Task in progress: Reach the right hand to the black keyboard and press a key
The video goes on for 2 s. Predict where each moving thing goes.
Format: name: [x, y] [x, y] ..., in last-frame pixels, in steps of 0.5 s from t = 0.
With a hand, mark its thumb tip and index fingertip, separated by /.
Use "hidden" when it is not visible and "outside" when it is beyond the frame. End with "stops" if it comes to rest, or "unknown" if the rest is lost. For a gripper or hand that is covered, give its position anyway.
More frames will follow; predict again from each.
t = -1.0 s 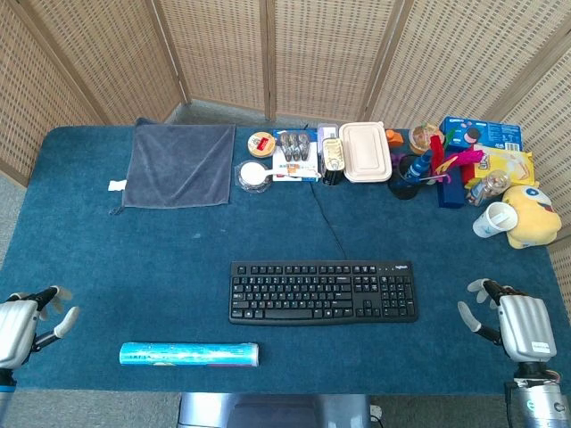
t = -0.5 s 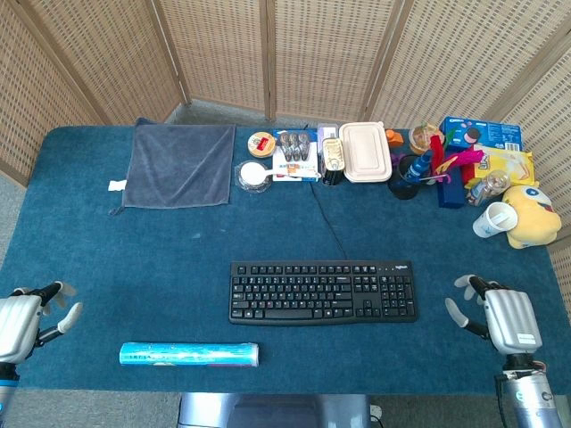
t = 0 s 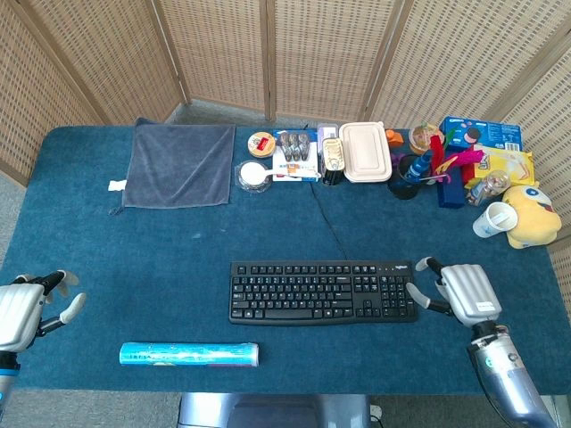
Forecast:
right robot hand: [409, 285]/[418, 268] [393, 287]/[404, 280] [383, 295]/[398, 289] [379, 295]/[395, 290] [377, 294]/[394, 290]

